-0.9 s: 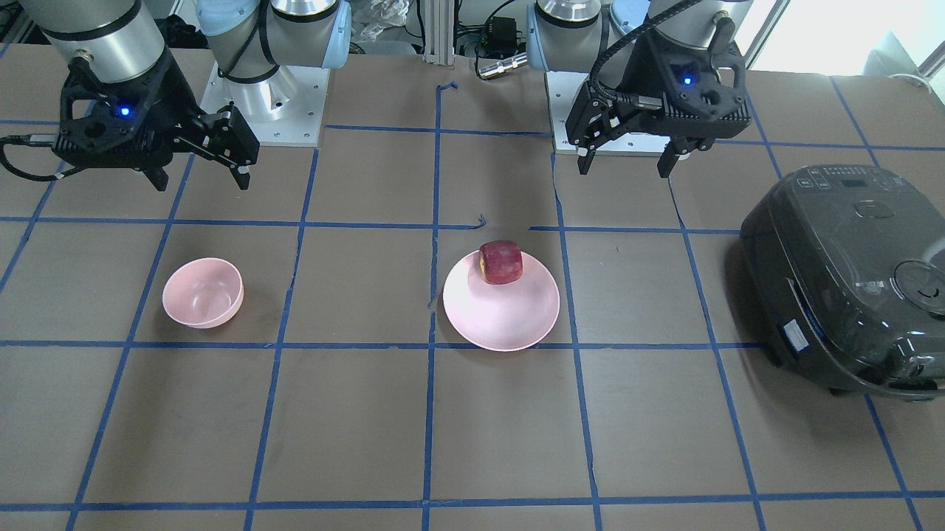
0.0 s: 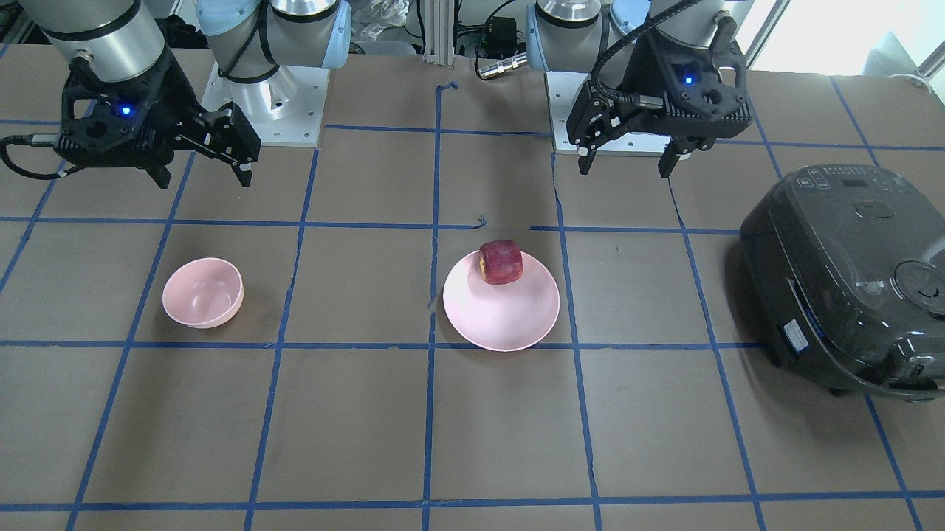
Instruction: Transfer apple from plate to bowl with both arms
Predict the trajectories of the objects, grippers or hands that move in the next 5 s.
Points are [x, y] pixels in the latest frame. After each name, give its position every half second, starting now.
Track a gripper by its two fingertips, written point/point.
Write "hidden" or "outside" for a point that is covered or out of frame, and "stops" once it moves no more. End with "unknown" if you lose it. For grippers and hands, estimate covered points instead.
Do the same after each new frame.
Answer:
robot's left gripper: [658, 171]/[586, 169] [658, 171]/[585, 169] [657, 171]/[585, 170] [657, 171]/[585, 170] [657, 171]/[585, 170] [665, 175]/[592, 172] [670, 181]/[597, 178] [623, 240]/[559, 240] [551, 275]/[496, 280] [533, 283]/[482, 285] [529, 272]/[481, 274]
robot's right gripper: [245, 182]/[171, 183] [243, 182]/[169, 183] [248, 181]/[175, 180] [258, 181]/[186, 178] [257, 182]/[185, 179] [223, 207]/[153, 200] [164, 252]/[102, 250] [200, 294]/[147, 292] [214, 302]/[169, 301] [196, 304]/[188, 303] [198, 293]/[194, 293]

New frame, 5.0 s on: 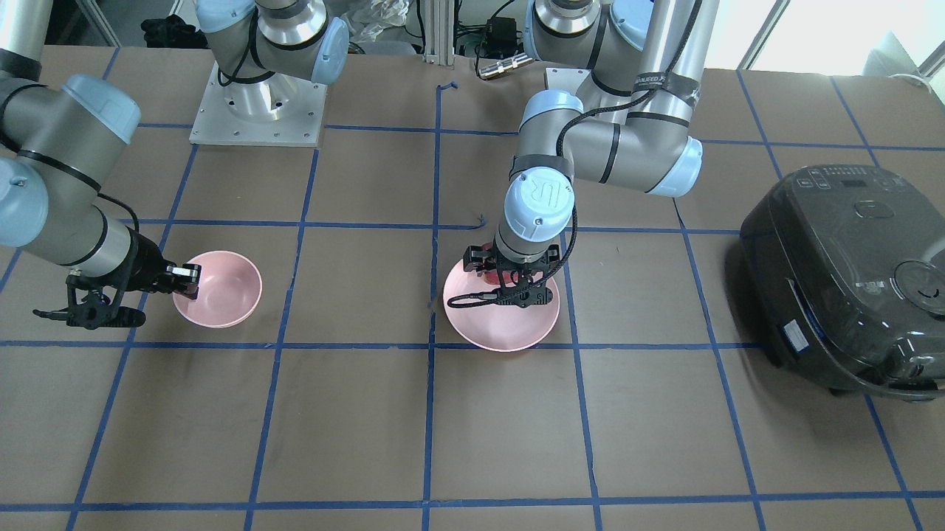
red apple: [503, 267] [505, 268] [495, 270] [477, 273] [459, 276] [422, 276] [386, 277] [365, 277] stops
small pink bowl: [217, 289] [306, 283] [348, 279] [354, 278] [360, 276] stops
robot's left gripper: [529, 272]/[481, 274] [525, 267]/[479, 269] [521, 275]/[483, 276] [519, 280]/[478, 283] [477, 275]/[440, 289] [400, 274]/[365, 291] [379, 270]/[344, 288] [383, 272]/[348, 290] [394, 271]/[349, 290] [430, 269]/[376, 288] [524, 239]/[459, 246]
robot's right gripper: [198, 293]/[194, 293] [284, 288]/[280, 288] [338, 286]/[334, 286] [348, 284]/[326, 288] [316, 274]/[261, 281] [233, 252]/[167, 251] [216, 245]/[148, 242] [213, 243]/[144, 241] [207, 234]/[137, 230] [201, 222]/[128, 218] [223, 204]/[148, 202]

